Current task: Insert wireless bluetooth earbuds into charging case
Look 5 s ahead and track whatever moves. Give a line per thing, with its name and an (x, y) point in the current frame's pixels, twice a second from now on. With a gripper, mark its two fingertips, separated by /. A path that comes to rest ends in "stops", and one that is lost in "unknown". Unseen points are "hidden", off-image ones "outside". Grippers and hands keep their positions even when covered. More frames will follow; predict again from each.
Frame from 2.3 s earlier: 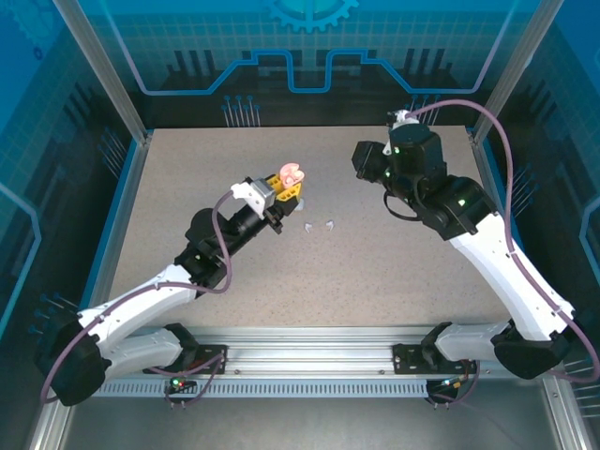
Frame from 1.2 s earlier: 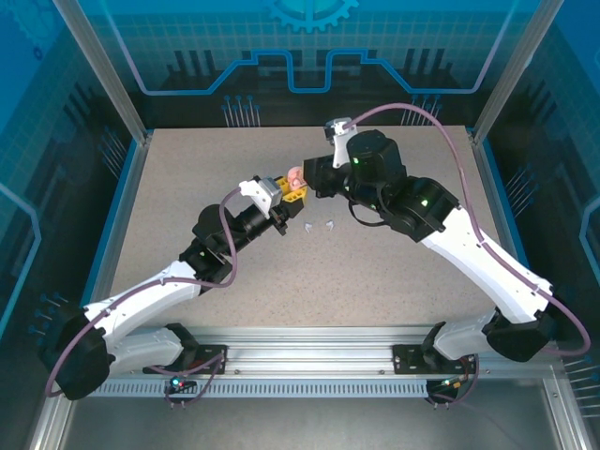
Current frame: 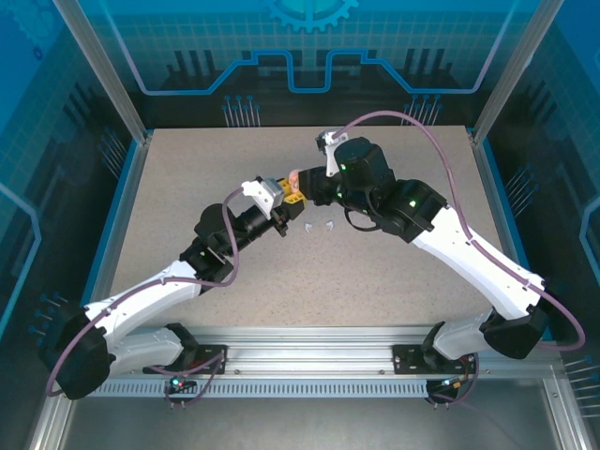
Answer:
round pink charging case: (298, 181) (301, 182) (304, 183) (311, 186) (313, 191) (342, 196) (384, 187) hidden hidden hidden (396, 203)
pink earbud: (297, 184) (300, 186) (302, 188) (308, 189) hidden hidden hidden hidden hidden hidden hidden
robot's left gripper: (300, 182)/(305, 188) (300, 182)/(305, 187) (304, 185)/(309, 191) (309, 186)/(314, 192) (312, 188)/(316, 194) (341, 197)/(346, 200) (386, 190)/(391, 191) (409, 183)/(414, 183) (396, 199)/(400, 199) (388, 200)/(408, 198) (375, 175)/(401, 183)
robot's right gripper: (304, 174)/(314, 172) (303, 166)/(328, 164) (313, 136)/(340, 138) (298, 162)/(324, 160) (356, 164)/(383, 171) (405, 202)/(429, 216) (418, 216)/(440, 233) stops

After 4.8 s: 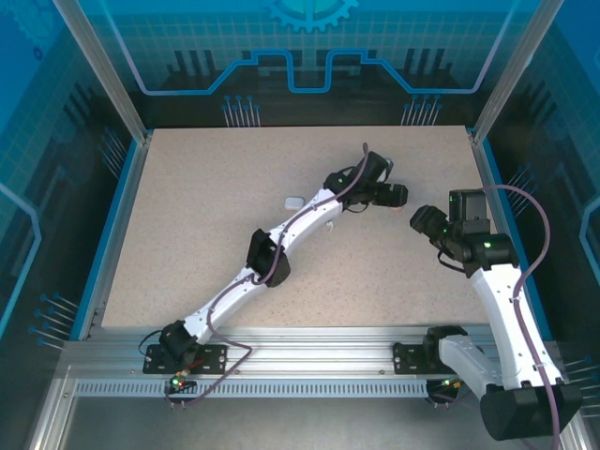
white charging case: (294, 203) (294, 203) (294, 203) (294, 203) (294, 203) (294, 203) (294, 203) (294, 203) (297, 205) (311, 211) (325, 218)
robot's left gripper: (377, 194)/(402, 198) (361, 140)/(391, 150) (306, 144)/(337, 165) (235, 166)/(270, 177) (192, 194)/(224, 185) (190, 200)/(217, 186) (192, 198)/(219, 184) (193, 200)/(219, 186) (195, 201)/(220, 186) (197, 201)/(222, 186) (210, 206)/(232, 192)
robot's right gripper: (423, 219)/(443, 237) (422, 213)/(442, 232) (406, 206)/(426, 224) (349, 203)/(373, 213) (297, 188)/(323, 195) (286, 194)/(311, 198) (284, 197)/(308, 201) (287, 198)/(308, 202) (290, 199)/(306, 201) (288, 199)/(304, 201) (301, 189)/(319, 192)

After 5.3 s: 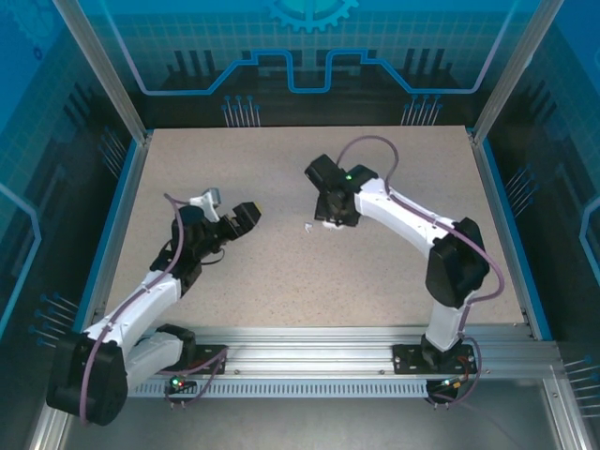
white charging case: (334, 222) (348, 255) (336, 248) (321, 240) (308, 238) (304, 239) (301, 239) (300, 238) (299, 235) (299, 221) (309, 215)
robot's left gripper: (238, 217)/(258, 207) (266, 237)/(285, 228) (283, 241)/(299, 235) (290, 240)/(303, 235) (293, 242)/(304, 237) (296, 237)/(304, 233) (297, 237)/(304, 234) (300, 235)/(303, 233) (298, 233)/(301, 231) (299, 220)/(302, 220) (310, 214)/(312, 214)
robot's right gripper: (328, 213)/(346, 217) (349, 250)/(364, 259) (339, 238)/(352, 250) (317, 225)/(331, 238) (306, 224)/(320, 236) (302, 226)/(316, 238) (299, 226)/(313, 239) (297, 225)/(311, 237) (295, 220)/(315, 237) (351, 200)/(375, 213) (330, 211)/(348, 212)

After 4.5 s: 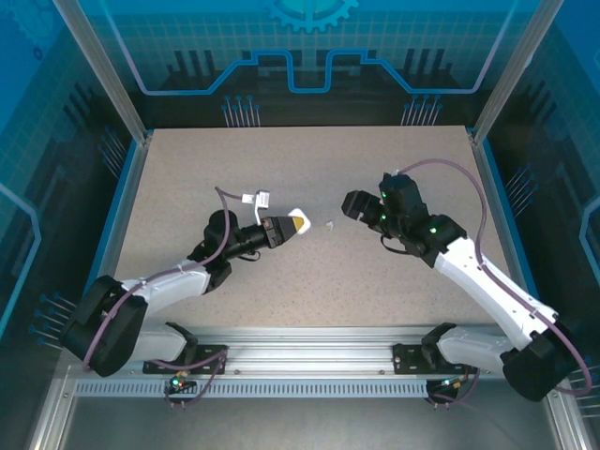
white charging case: (299, 221) (309, 215) (314, 217) (314, 216) (315, 215) (315, 214) (315, 213) (315, 208) (312, 200) (309, 191) (304, 189)
robot's left gripper: (299, 219)/(302, 220) (311, 214)/(312, 215) (316, 215)/(317, 216) (314, 216)/(316, 216) (316, 215)/(317, 215) (316, 214)/(317, 215) (316, 213)/(317, 214) (312, 209)/(318, 211) (288, 190)/(300, 194) (293, 186)/(301, 189) (297, 192)/(301, 194)
robot's right gripper: (351, 200)/(375, 213) (329, 211)/(348, 212) (323, 216)/(339, 215) (333, 214)/(348, 218) (339, 215)/(353, 218) (328, 217)/(339, 219) (323, 214)/(329, 215) (325, 209)/(325, 209) (334, 197)/(335, 197) (320, 192)/(320, 192) (315, 186)/(315, 186)

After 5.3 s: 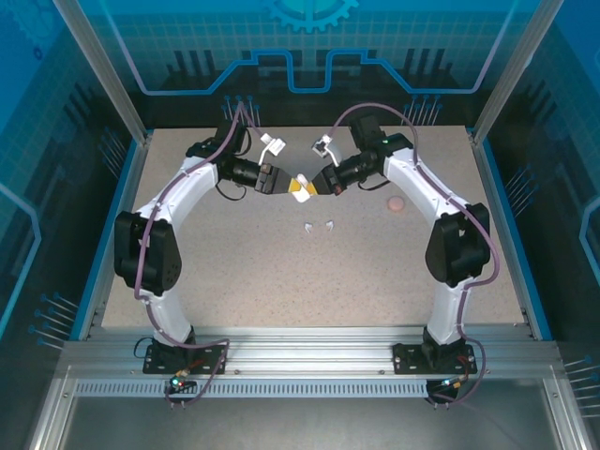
white charging case: (301, 188) (301, 188) (301, 188) (302, 188) (303, 188) (292, 188) (280, 188) (269, 188) (242, 176) (236, 173) (235, 172)
robot's left gripper: (298, 189)/(301, 191) (300, 195)/(303, 196) (301, 193)/(303, 194) (301, 195)/(302, 196) (302, 195)/(303, 195) (302, 197)/(303, 197) (293, 200)/(295, 202) (269, 191)/(273, 194) (238, 178)/(243, 180) stops
robot's right gripper: (310, 190)/(310, 190) (310, 189)/(310, 189) (310, 189)/(310, 189) (311, 190)/(311, 190) (311, 190)/(311, 190) (311, 189)/(316, 187) (332, 168)/(344, 165) (326, 198)/(343, 199) (305, 221)/(322, 222) (302, 220)/(317, 221) (303, 223)/(317, 224)

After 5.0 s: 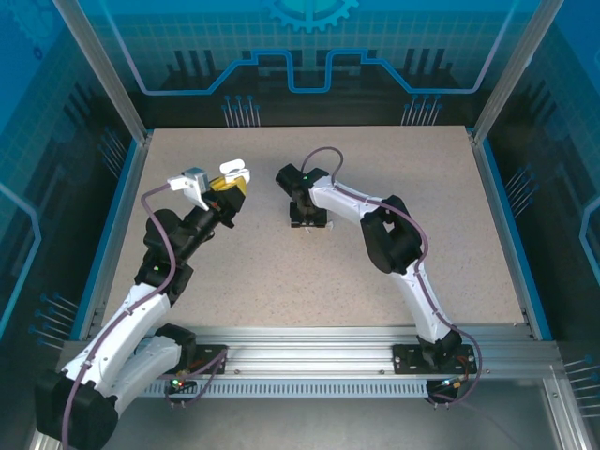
white charging case: (235, 172) (238, 174) (241, 175) (246, 176) (259, 172) (271, 165) (275, 148) (277, 141) stops
robot's left gripper: (235, 177)/(240, 178) (237, 177)/(242, 179) (240, 178)/(245, 181) (244, 180)/(250, 182) (251, 176)/(257, 179) (270, 168)/(276, 173) (273, 149)/(281, 154) (277, 142)/(284, 147) stops
robot's right gripper: (303, 223)/(317, 224) (304, 223)/(315, 224) (305, 224)/(313, 224) (307, 224)/(314, 224) (308, 195)/(314, 196) (324, 144)/(331, 144) (330, 126)/(337, 126) (299, 123)/(305, 122) (282, 130)/(287, 129) stops

